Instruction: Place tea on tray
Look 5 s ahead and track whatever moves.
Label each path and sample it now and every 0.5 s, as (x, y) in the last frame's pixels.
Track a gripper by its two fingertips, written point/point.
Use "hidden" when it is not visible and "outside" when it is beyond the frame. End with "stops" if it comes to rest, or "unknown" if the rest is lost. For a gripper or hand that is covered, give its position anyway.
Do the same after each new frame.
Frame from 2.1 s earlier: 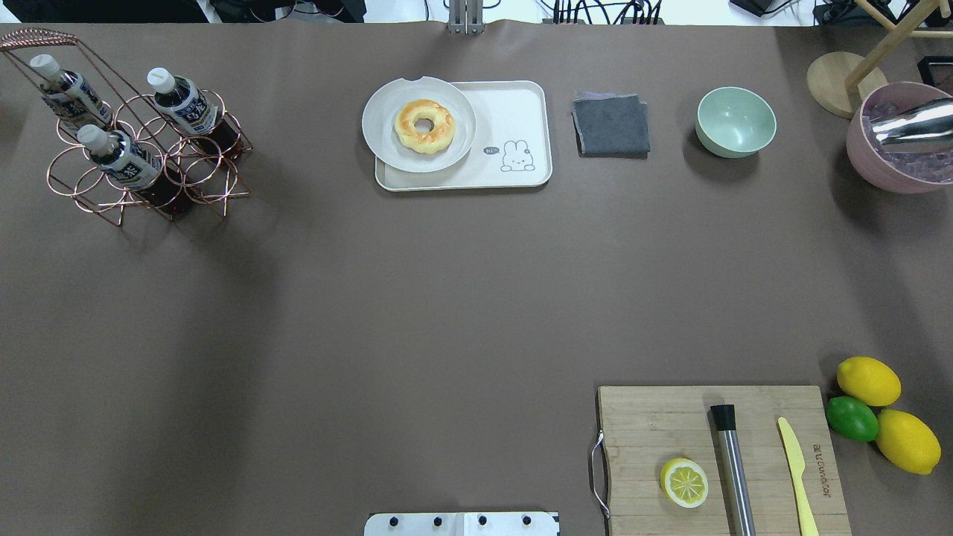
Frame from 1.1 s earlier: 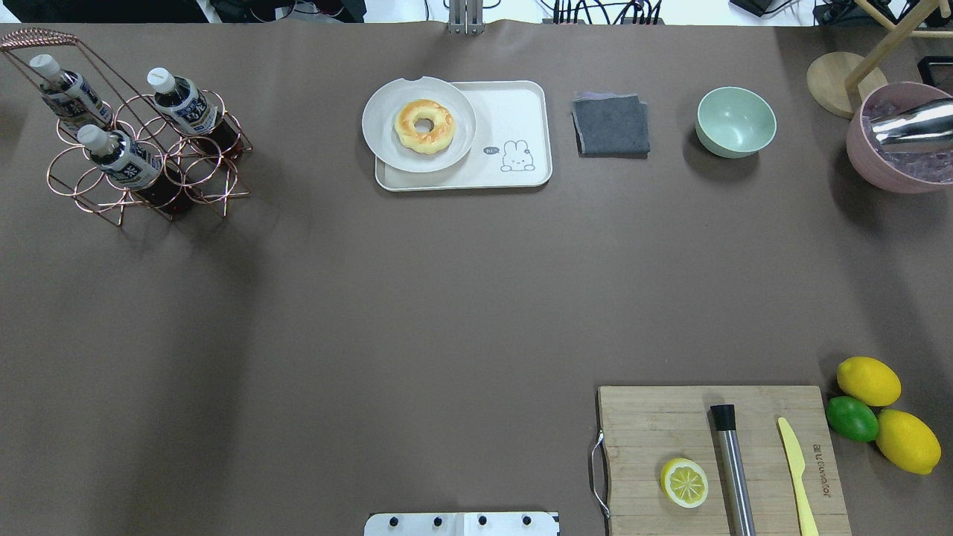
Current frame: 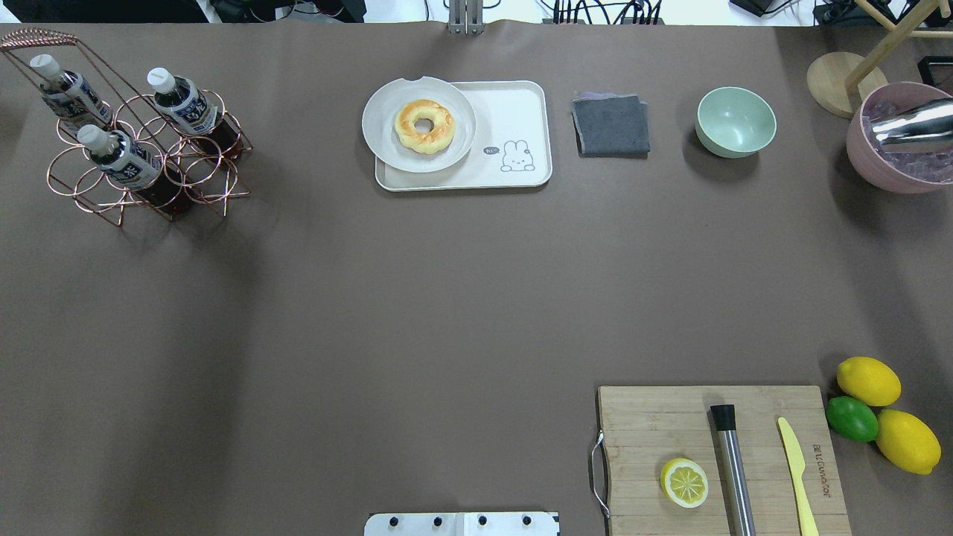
robot's left gripper: outside outside outside outside outside outside/(23, 152) (39, 137)/(98, 139) (63, 141)/(115, 145) (77, 139)/(119, 143) (85, 136)/(122, 140) (84, 127)/(106, 129)

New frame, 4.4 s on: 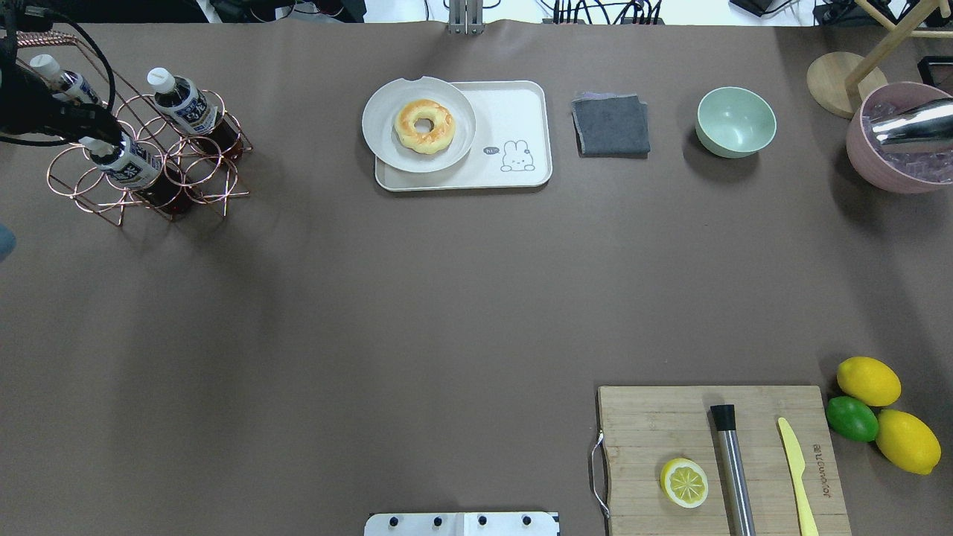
tea bottle with white cap: (138, 171) (128, 161) (101, 134) (197, 169) (293, 204) (371, 250) (443, 300) (451, 310) stops
robot's left gripper: (84, 135)/(123, 139) (91, 133)/(113, 135) (28, 86)/(54, 90) (20, 66)/(51, 68) (215, 140)/(245, 136) (394, 224)/(420, 219) (436, 267)/(460, 263) (436, 276)/(460, 272) (426, 278)/(467, 272) (322, 231)/(395, 224) (144, 178)/(219, 186)
robot's right gripper: outside outside outside outside outside outside outside outside outside (849, 172)/(899, 162) (687, 179)/(746, 183)

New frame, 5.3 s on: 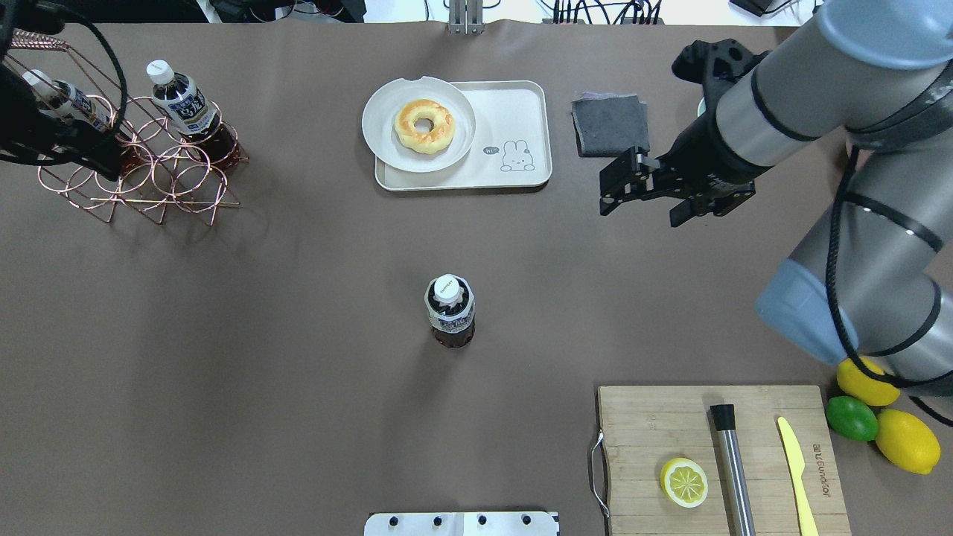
tea bottle with white cap: (451, 311) (451, 311) (451, 311) (451, 311) (451, 311) (451, 310) (477, 256) (505, 162) (520, 103) (524, 95) (520, 95)
robot's left gripper: (49, 158)/(124, 175) outside/(23, 160) outside outside outside outside outside outside outside outside outside
robot's right gripper: (606, 210)/(670, 219) (499, 252)/(572, 264) (437, 284)/(511, 293) (411, 288)/(477, 292) (417, 288)/(467, 289) (429, 288)/(457, 288) (451, 242)/(476, 241) (492, 114)/(517, 112) (506, 57)/(528, 55) stops

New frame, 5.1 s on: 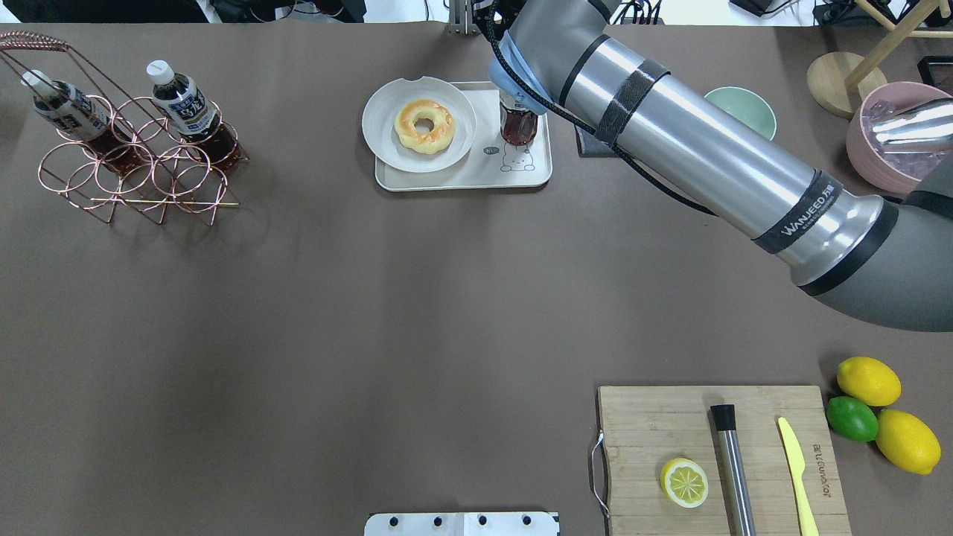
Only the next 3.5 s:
robot's right gripper: (502, 56)/(524, 54) (498, 43)/(556, 40) (638, 31)/(701, 19) (895, 99)/(950, 83) outside outside outside outside

